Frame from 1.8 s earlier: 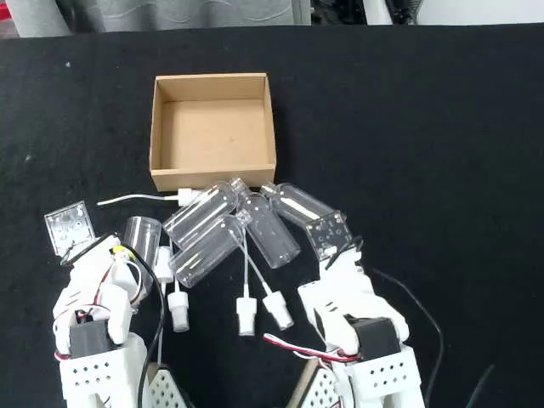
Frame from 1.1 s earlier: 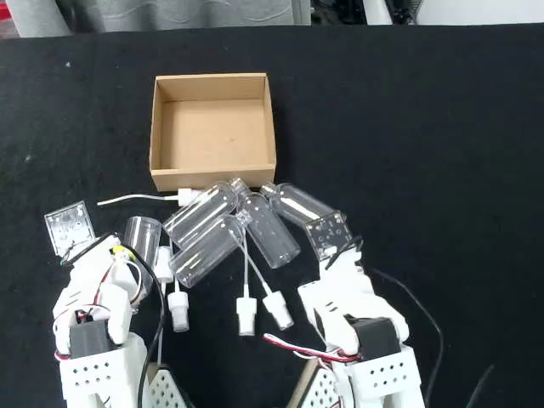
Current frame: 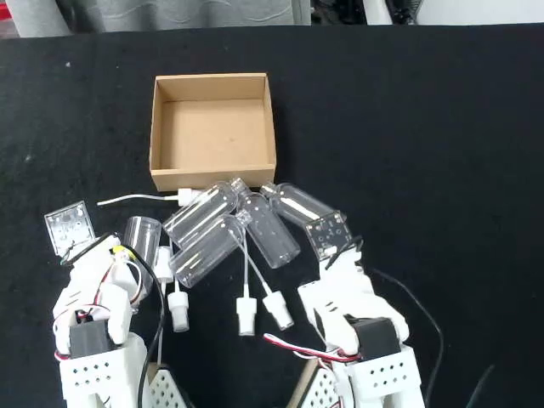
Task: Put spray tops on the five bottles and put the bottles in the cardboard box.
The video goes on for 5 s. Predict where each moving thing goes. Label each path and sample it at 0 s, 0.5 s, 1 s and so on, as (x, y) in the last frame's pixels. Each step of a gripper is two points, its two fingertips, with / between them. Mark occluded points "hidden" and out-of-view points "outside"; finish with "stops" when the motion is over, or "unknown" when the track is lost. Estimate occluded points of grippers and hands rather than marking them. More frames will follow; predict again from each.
right gripper: (319, 276)/(330, 272) (319, 276)/(330, 272) (319, 276)/(330, 272) (320, 268)/(331, 264) (321, 258)/(333, 255) (359, 240)/(374, 234) (392, 223)/(422, 214) (420, 208)/(464, 193) (406, 203)/(454, 187) (344, 213)/(387, 197) (305, 221)/(342, 197)

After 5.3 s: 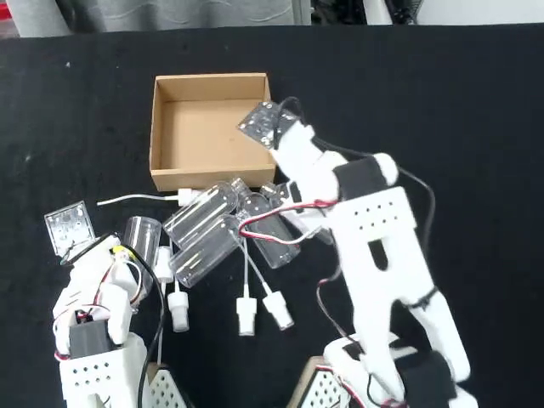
clear plastic bottle: (306, 211) (306, 211) (306, 211) (306, 211) (306, 212) (306, 213) (310, 215) (317, 219) (320, 223) stops
right gripper: (293, 223)/(330, 196) (290, 224)/(324, 196) (287, 224)/(319, 196) (288, 226)/(318, 197) (289, 227)/(317, 199) (289, 227)/(316, 199) (293, 226)/(319, 200) (298, 227)/(326, 204) (299, 228)/(330, 207) stops

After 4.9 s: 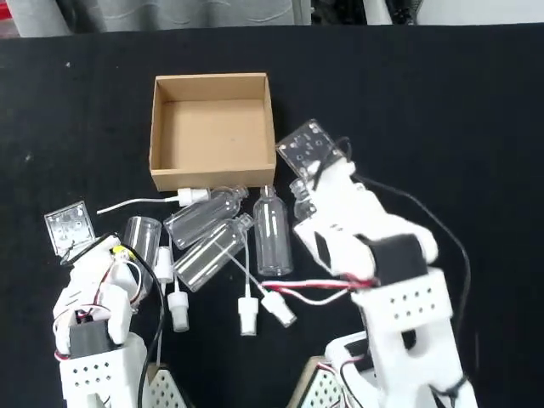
clear plastic bottle: (323, 228) (321, 221) (322, 216) (323, 212) stops
left gripper: (112, 262)/(124, 258) (112, 262)/(124, 258) (112, 262)/(124, 258) (112, 260)/(123, 257) (103, 236)/(111, 231) (95, 230)/(105, 226) (124, 245)/(138, 243) (139, 258)/(158, 258) (147, 265)/(168, 266) stops
right gripper: (298, 224)/(335, 209) (292, 210)/(332, 196) (292, 207)/(335, 189) (293, 202)/(336, 182) (293, 202)/(336, 182) (292, 202)/(334, 182) stops

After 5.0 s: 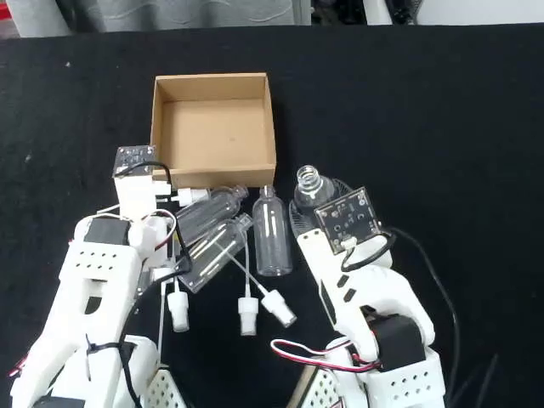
clear plastic bottle: (320, 209) (320, 209) (320, 209) (320, 209) (320, 209) (320, 209) (320, 209) (320, 209) (308, 214) (295, 219) (281, 225)
white spray top with tube: (163, 279) (163, 279) (163, 279) (163, 279) (161, 268) (159, 258) (155, 238) (149, 213) (145, 194) (142, 177) (138, 160)
left gripper: (149, 265)/(172, 264) (149, 265)/(172, 265) (153, 267)/(178, 267) (156, 260)/(173, 260) (153, 251)/(170, 251) (151, 241)/(168, 241) (147, 222)/(165, 220) (141, 196)/(160, 190) (134, 176)/(153, 169) (125, 158)/(146, 150) (117, 140)/(138, 131)
right gripper: (292, 201)/(332, 178) (292, 201)/(332, 178) (292, 201)/(332, 178) (292, 201)/(332, 178) (292, 201)/(332, 178) (292, 201)/(332, 178) (292, 201)/(332, 178) (292, 201)/(332, 178) (279, 207)/(318, 183) (262, 215)/(300, 189) (246, 223)/(282, 195)

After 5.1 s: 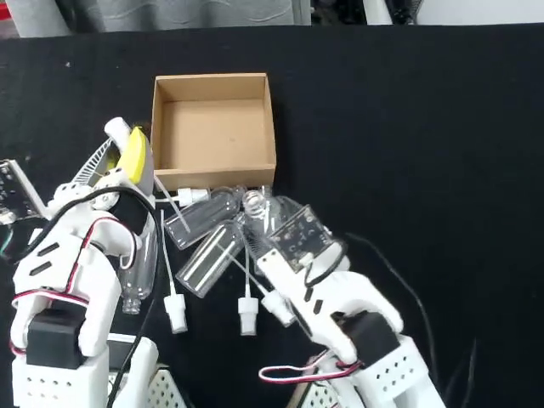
clear plastic bottle: (278, 226) (258, 232) (242, 246) (230, 258) (230, 258) (230, 256) (230, 249) (233, 243) (239, 237) stops
white spray top with tube: (138, 156) (105, 161) (99, 168) (107, 175) (133, 179) (146, 181) (173, 192) (193, 197) (207, 205) (211, 211) (213, 216)
left gripper: (116, 136)/(137, 127) (73, 149)/(98, 135) (65, 159)/(91, 145) (72, 167)/(98, 154) (99, 168)/(127, 157) (116, 168)/(144, 159) (150, 173)/(178, 168) (174, 181)/(201, 180) (190, 187)/(218, 190) (182, 185)/(213, 189) (168, 181)/(204, 186)
right gripper: (243, 224)/(279, 196) (225, 231)/(257, 199) (209, 247)/(238, 212) (197, 261)/(222, 224) (195, 260)/(221, 223) (195, 259)/(221, 221) (196, 253)/(224, 214) (200, 250)/(228, 211) (205, 243)/(234, 205) stops

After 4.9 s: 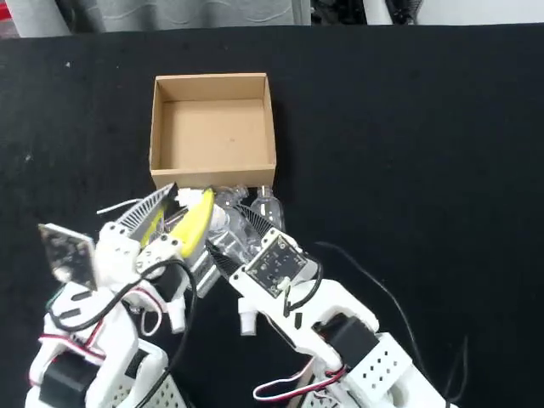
clear plastic bottle: (239, 237) (238, 236) (235, 235) (235, 232) (236, 232) (238, 233) (238, 233) (238, 233) (237, 232) (242, 230) (252, 225)
white spray top with tube: (213, 216) (212, 216) (215, 213) (215, 211) (221, 212) (226, 215) (230, 218) (231, 221) (233, 224) (239, 223) (249, 218)
left gripper: (175, 183)/(210, 189) (142, 175)/(180, 173) (133, 173)/(171, 170) (140, 167)/(176, 162) (161, 171)/(196, 172) (176, 174)/(210, 179) (180, 175)/(214, 181) (179, 176)/(213, 183) (175, 178)/(210, 184) (151, 177)/(186, 179) (107, 173)/(143, 167)
right gripper: (205, 241)/(234, 204) (204, 237)/(233, 201) (202, 234)/(233, 197) (202, 229)/(233, 194) (204, 229)/(234, 193) (207, 230)/(235, 193) (209, 233)/(235, 194) (208, 234)/(235, 194) (207, 233)/(235, 193) (211, 230)/(242, 192) (221, 224)/(255, 190)

